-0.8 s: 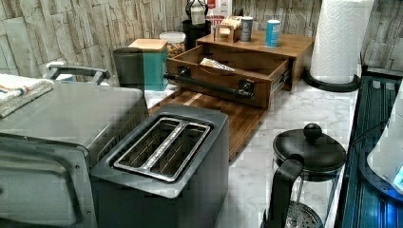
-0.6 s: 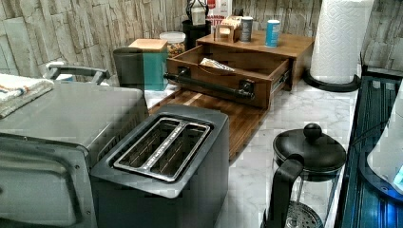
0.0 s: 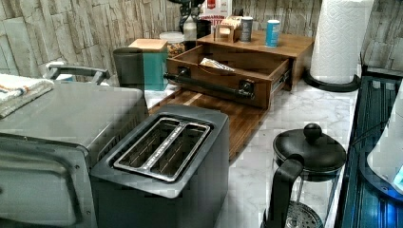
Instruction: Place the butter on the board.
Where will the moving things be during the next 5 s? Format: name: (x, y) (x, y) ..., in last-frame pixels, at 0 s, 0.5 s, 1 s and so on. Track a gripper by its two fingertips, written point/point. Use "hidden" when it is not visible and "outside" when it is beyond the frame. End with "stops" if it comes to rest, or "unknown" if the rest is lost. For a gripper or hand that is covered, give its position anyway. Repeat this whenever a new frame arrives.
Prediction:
pale butter stick: (190, 30) (189, 58) hidden hidden hidden hidden hidden hidden hidden hidden hidden
black robot gripper: (185, 23)/(195, 23) (185, 56)/(196, 56) (191, 84)/(202, 84) (198, 112)/(209, 113) (184, 117)/(213, 119) (170, 117)/(217, 120) stops

